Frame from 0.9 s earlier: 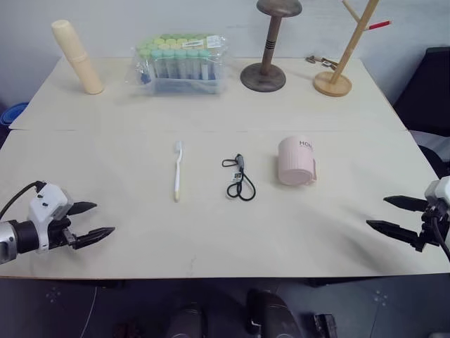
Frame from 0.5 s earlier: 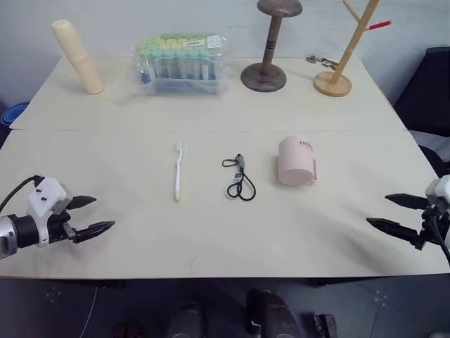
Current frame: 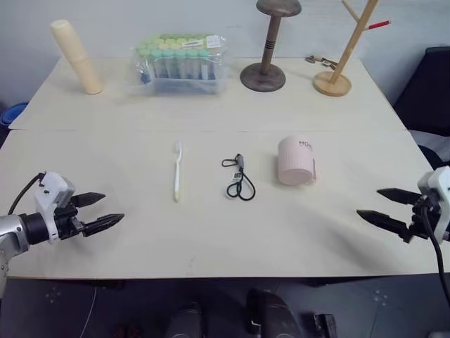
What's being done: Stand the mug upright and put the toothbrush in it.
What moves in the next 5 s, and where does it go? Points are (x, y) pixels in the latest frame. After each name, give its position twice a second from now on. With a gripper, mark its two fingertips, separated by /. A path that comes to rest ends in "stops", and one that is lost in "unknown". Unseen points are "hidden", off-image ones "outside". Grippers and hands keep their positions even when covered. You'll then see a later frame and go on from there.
white toothbrush: (178, 170) (174, 170) (166, 173) (168, 173) (175, 170) (176, 170) (177, 170) (177, 170) (168, 172) (167, 173) (171, 172)
pink mug: (297, 161) (293, 160) (285, 158) (287, 158) (296, 161) (298, 161) (297, 161) (280, 163) (248, 151) (217, 156) (223, 165)
black cord with gray clasp: (239, 178) (237, 177) (229, 177) (238, 162) (303, 131) (343, 167) (375, 196) (374, 196) (366, 189) (364, 187) (368, 189)
left gripper: (124, 215)/(106, 196) (165, 189)/(153, 158) (169, 192)/(158, 159) (182, 186)/(172, 152) (206, 181)/(196, 145) (219, 184)/(212, 147) (229, 184)/(224, 147) (228, 182)/(221, 145) (208, 166)/(196, 134) (178, 158)/(159, 133) (162, 154)/(139, 137)
right gripper: (356, 211)/(376, 191) (243, 151)/(265, 136) (225, 167)/(238, 158) (232, 158)/(239, 152) (291, 122)/(295, 116) (308, 145)/(311, 141) (314, 168)/(316, 164) (295, 165)/(298, 161) (267, 151)/(269, 148) (237, 152)/(243, 146) (252, 171)/(266, 153)

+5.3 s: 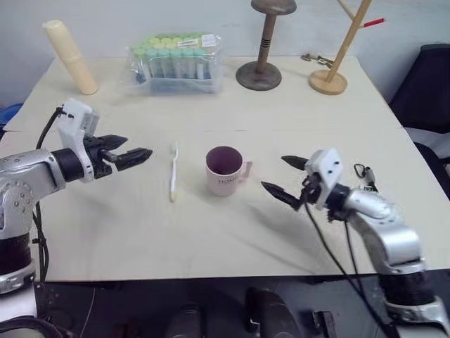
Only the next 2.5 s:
white toothbrush: (174, 171) (180, 169) (183, 169) (208, 136) (235, 93) (246, 139)
black cord with gray clasp: (370, 191) (378, 197) (381, 199) stops
left gripper: (153, 151)/(128, 139) (172, 152)/(155, 147) (194, 160)/(188, 157) (214, 128)/(209, 126) (240, 87)/(235, 85) (238, 115)/(220, 100)
right gripper: (261, 182)/(281, 157) (265, 179)/(280, 146) (265, 166)/(278, 126) (275, 166)/(291, 129) (287, 165)/(307, 132) (295, 162)/(315, 133)

